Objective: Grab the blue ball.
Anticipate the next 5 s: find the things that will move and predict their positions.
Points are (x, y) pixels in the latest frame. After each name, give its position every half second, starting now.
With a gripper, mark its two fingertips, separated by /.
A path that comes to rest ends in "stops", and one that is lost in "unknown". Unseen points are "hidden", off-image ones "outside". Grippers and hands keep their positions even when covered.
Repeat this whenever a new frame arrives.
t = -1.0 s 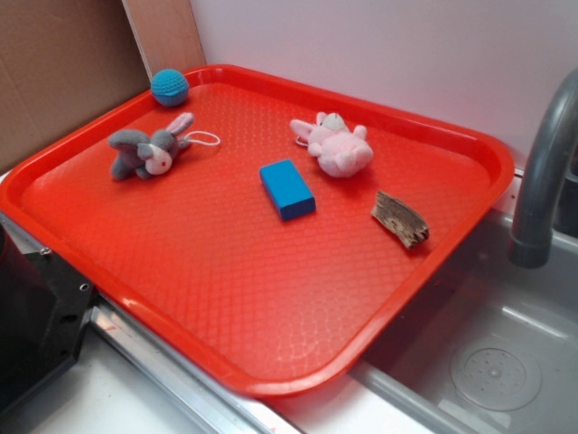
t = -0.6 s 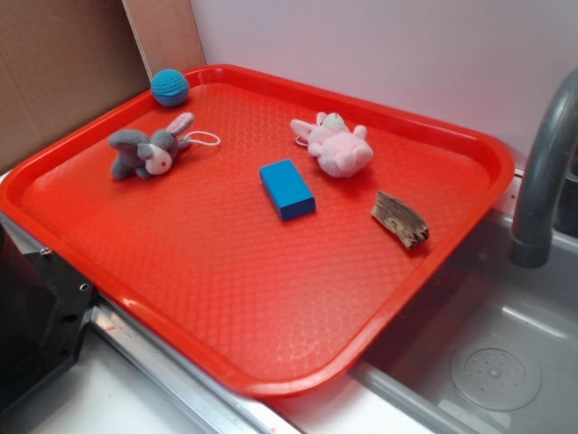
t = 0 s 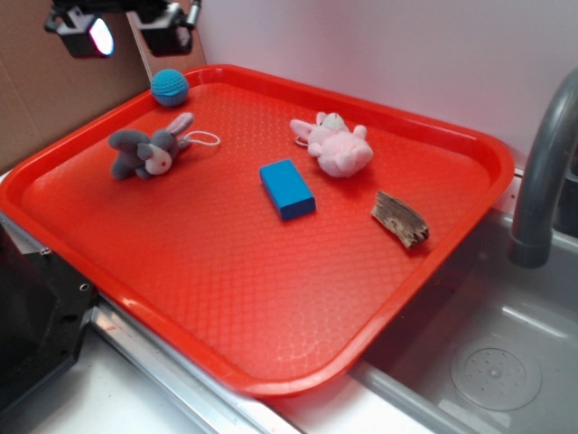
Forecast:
robot's right gripper: (115, 56)/(177, 53) (145, 99)/(202, 93) (171, 88)/(225, 83) (170, 90)/(222, 87) (168, 87)/(217, 87) (154, 87)/(205, 85) (142, 83)/(194, 81) (132, 81)/(184, 80) (131, 83)/(177, 84) (138, 81)/(165, 83) (141, 81)/(161, 82)

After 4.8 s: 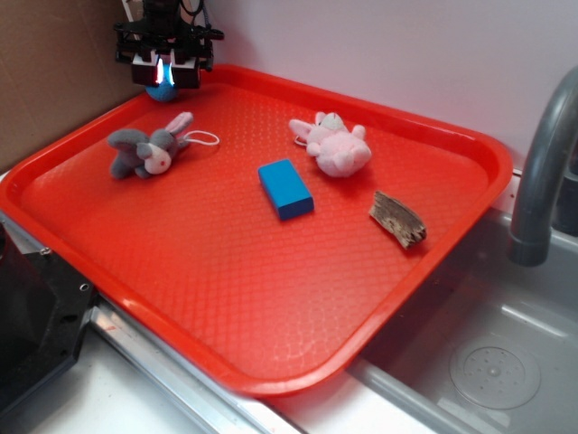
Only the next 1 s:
robot's right gripper: (140, 81)/(162, 82) (141, 81)/(160, 81) (106, 12)/(124, 12)

